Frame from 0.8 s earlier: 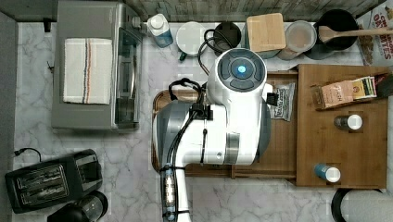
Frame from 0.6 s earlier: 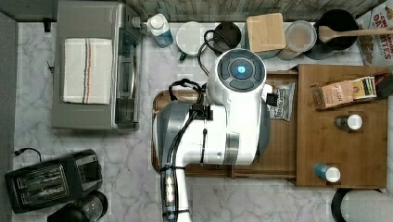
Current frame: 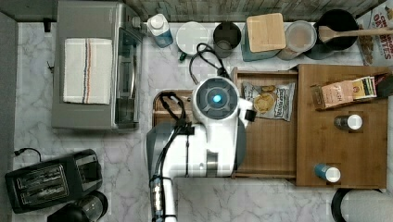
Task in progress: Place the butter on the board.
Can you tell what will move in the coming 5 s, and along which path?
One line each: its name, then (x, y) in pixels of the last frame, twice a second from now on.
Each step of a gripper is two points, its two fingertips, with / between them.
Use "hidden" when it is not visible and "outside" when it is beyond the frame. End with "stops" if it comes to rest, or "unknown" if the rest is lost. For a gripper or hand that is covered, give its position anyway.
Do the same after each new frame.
gripper: (211, 114)/(208, 109) (177, 137)/(173, 133) (169, 150)/(166, 146) (172, 152)/(169, 148) (170, 147)/(167, 143) (171, 151)/(168, 147) (176, 157)/(169, 145) (180, 168)/(167, 148) (180, 167)/(167, 146) stops

